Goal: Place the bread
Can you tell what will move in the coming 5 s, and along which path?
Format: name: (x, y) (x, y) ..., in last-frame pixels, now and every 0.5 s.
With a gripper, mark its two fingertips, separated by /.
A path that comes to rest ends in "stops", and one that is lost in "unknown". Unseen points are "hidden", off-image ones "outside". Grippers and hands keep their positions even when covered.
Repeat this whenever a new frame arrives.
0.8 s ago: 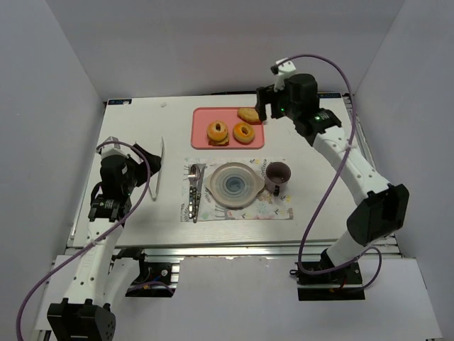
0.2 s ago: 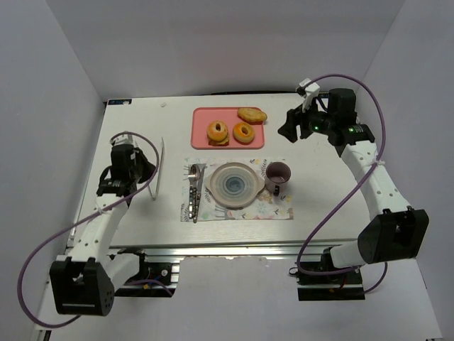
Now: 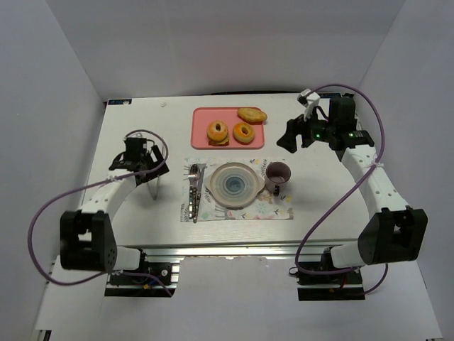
metal tongs: (155, 168) (155, 168) (154, 166) (153, 161) (177, 144) (212, 124) (223, 123) (225, 134) (227, 135) (227, 134) (221, 138)
robot's left gripper: (145, 179)/(165, 171) (142, 177)/(163, 173) (146, 174)/(161, 171) (146, 174)/(160, 169) (158, 167)/(160, 166) (204, 135)/(211, 131) (217, 127)/(225, 123) (218, 140)/(227, 138) (219, 141)/(230, 139) (223, 142)/(230, 140) (226, 138)/(231, 136)
robot's right gripper: (278, 142)/(292, 131) (280, 145)/(295, 135) (282, 144)/(297, 135) (283, 143)/(298, 135) (285, 143)/(299, 135) (286, 141)/(301, 134) (290, 142)/(305, 135) stops

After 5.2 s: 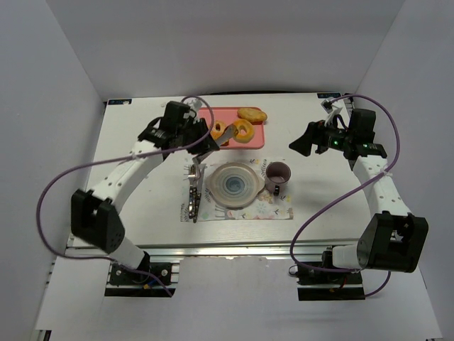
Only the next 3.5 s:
metal tongs: (216, 143) (209, 186) (210, 183) (190, 170) (154, 157) (153, 163) (153, 167) (154, 169)
golden bagel: (243, 131) (236, 176) stops
robot's left gripper: (214, 150)/(219, 148) (207, 192)/(211, 191) (205, 189)/(216, 187) (192, 172)/(201, 171) (152, 170)/(161, 167) (145, 175)/(159, 173) (142, 178)/(161, 174) (129, 159)/(150, 151)
robot's right gripper: (290, 144)/(304, 138) (290, 144)/(303, 138) (290, 144)/(303, 138) (290, 144)/(303, 138) (290, 145)/(303, 138) (289, 145)/(302, 139) (289, 150)/(302, 143) (299, 137)/(317, 134)

